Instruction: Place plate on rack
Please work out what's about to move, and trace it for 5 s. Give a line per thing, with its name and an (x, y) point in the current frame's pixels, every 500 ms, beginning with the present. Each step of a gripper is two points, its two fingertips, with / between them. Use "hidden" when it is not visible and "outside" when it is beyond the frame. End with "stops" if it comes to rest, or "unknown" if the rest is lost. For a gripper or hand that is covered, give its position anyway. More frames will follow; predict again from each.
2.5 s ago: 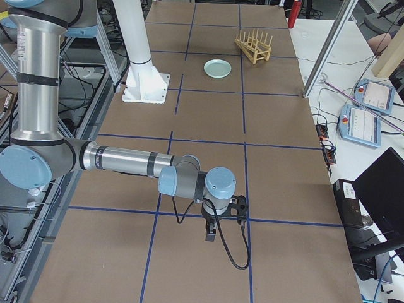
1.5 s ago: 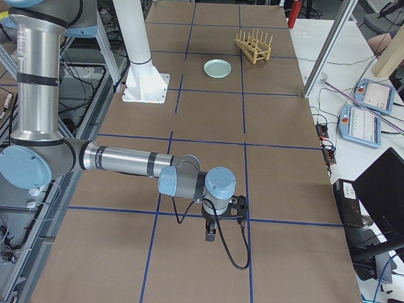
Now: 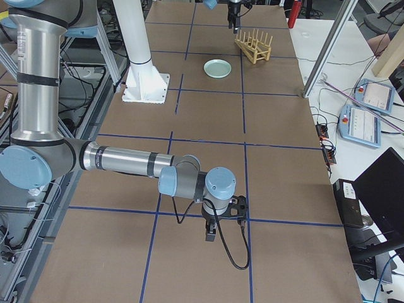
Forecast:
pale green plate: (217, 68) (217, 68) (217, 68) (217, 68) (217, 68) (217, 68) (219, 66) (228, 56) (237, 47) (249, 35) (264, 20)
right gripper: (235, 33)/(230, 29) (232, 48)/(228, 43) (229, 62)/(225, 57) (227, 76)/(222, 71) (227, 77)/(223, 73) (226, 78)/(224, 75) (228, 75)/(227, 73) (236, 62)/(234, 60) (243, 49)/(242, 47) (254, 33)/(253, 32) (268, 16)/(267, 14)

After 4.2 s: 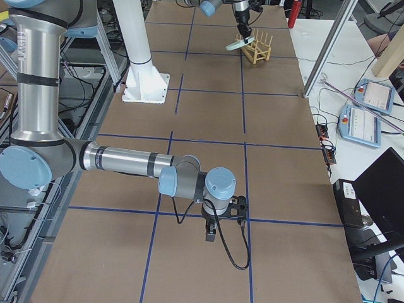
pale green plate: (241, 43) (256, 28) (270, 15) (273, 17) (272, 20) (269, 24) (267, 28) (265, 31) (263, 33) stops
right gripper: (247, 43)/(246, 41) (260, 25)/(259, 24) (273, 10)/(272, 8) (274, 10)/(273, 9) (272, 13)/(271, 12) (269, 17)/(269, 16) (267, 21)/(266, 19) (265, 25)/(264, 23) (263, 27)/(264, 25) stops

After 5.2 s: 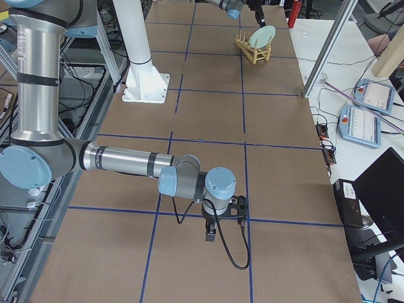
right gripper: (262, 30)/(264, 27) (259, 24)/(262, 21) (258, 20)/(260, 17) outside outside outside outside outside outside outside outside

